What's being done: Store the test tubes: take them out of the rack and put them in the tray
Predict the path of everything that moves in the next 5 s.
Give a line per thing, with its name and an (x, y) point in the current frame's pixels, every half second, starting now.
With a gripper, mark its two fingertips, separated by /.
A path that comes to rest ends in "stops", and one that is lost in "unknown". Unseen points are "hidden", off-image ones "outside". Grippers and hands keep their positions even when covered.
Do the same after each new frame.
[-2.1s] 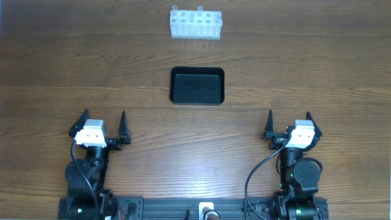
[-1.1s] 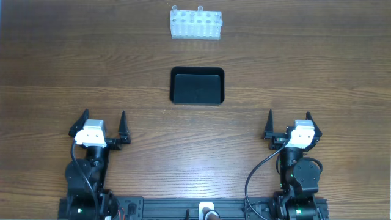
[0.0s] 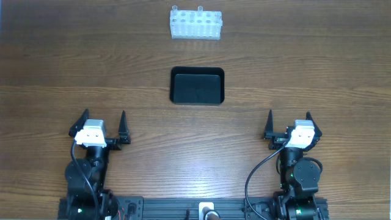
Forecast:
robot's left gripper: (89, 110)/(123, 111) (88, 110)/(122, 111) (82, 101)/(117, 100) (97, 40)/(131, 44) (145, 1)/(175, 8) outside/(186, 1) (158, 1)/(183, 6) (160, 1)/(183, 5) (164, 1)/(182, 4) (168, 5)/(180, 6) (172, 4)/(177, 5)

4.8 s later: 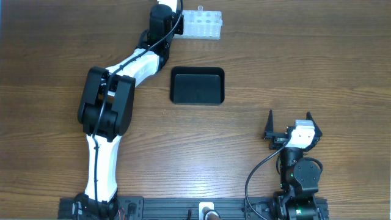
robot's left gripper: (170, 4)/(177, 5) (173, 3)/(177, 4) outside (180, 36)/(183, 37) (182, 58)/(185, 58) (181, 67)/(184, 68) (181, 71)/(184, 71) (178, 71)/(187, 72) (175, 20)/(199, 19) (175, 14)/(199, 11) (179, 15)/(201, 13)

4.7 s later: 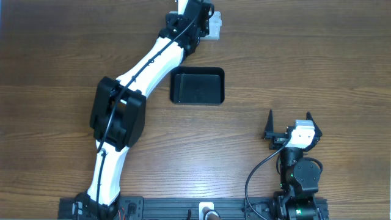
clear test tube: hidden hidden hidden hidden hidden (180, 47) (187, 75) (187, 80) (190, 87) (199, 91) (205, 94)
robot's left gripper: (177, 16)/(200, 15) (181, 17)/(199, 16) (187, 14)/(195, 13) (190, 13)/(193, 13) (189, 4)/(193, 4) (177, 13)/(181, 13) (185, 62)/(189, 62) (186, 66)/(189, 66) (185, 70)/(191, 69) (164, 38)/(194, 33) outside

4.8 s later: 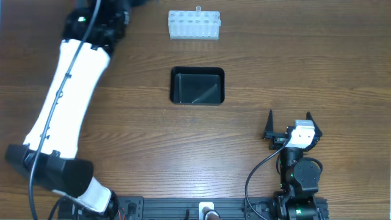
robot's left gripper: outside (54, 17)/(96, 15) (72, 96)/(110, 96) (90, 109)/(123, 112) stops
robot's right gripper: (273, 111)/(307, 113) (273, 111)/(307, 113) (273, 111)/(307, 113) (273, 111)/(307, 113) (273, 111)/(307, 113) (273, 111)/(307, 113) (275, 107)/(311, 108) (262, 70)/(298, 69) (191, 36)/(220, 28) (170, 17)/(198, 14) (176, 9)/(203, 8)

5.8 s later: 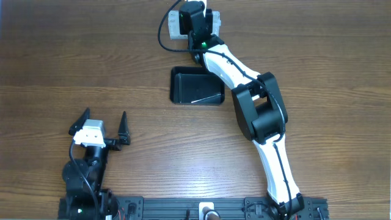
clear test tube: hidden hidden hidden hidden hidden hidden (192, 78) (193, 83) (194, 89) (196, 94) (197, 96)
robot's right gripper: (188, 9)/(201, 8) (193, 8)/(199, 8) (197, 8)/(199, 8) (197, 7)/(199, 7) outside (194, 31)/(196, 31) (192, 63)/(193, 64) (194, 72)/(196, 72) (190, 71)/(200, 72) (192, 23)/(219, 20) (204, 9)/(230, 5)

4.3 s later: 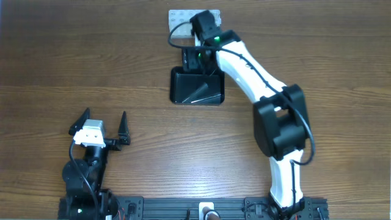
clear test tube: (216, 26) hidden hidden hidden hidden hidden hidden (200, 80) (200, 80) (198, 81) (194, 84)
robot's right gripper: (185, 63)/(204, 62) (204, 5)/(233, 1) (208, 8)/(226, 6) (212, 10)/(223, 9) (216, 9)/(219, 9) (216, 8)/(218, 8) outside (201, 59)/(203, 59) (197, 65)/(199, 65) (200, 67)/(201, 68) (199, 68)/(202, 69)

